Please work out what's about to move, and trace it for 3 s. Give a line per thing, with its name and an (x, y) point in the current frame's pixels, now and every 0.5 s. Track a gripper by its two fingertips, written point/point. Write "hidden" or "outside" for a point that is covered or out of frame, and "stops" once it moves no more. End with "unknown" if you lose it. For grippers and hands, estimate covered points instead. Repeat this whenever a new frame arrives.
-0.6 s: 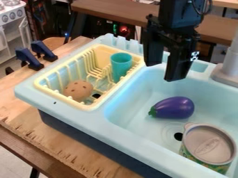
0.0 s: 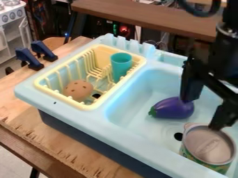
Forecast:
green patterned can with gray lid: (208, 151) (208, 151) (208, 151) (205, 150) (191, 143) (177, 136) (163, 129)
black robot gripper: (188, 100)/(215, 128) outside outside outside outside outside (187, 129)/(226, 146)

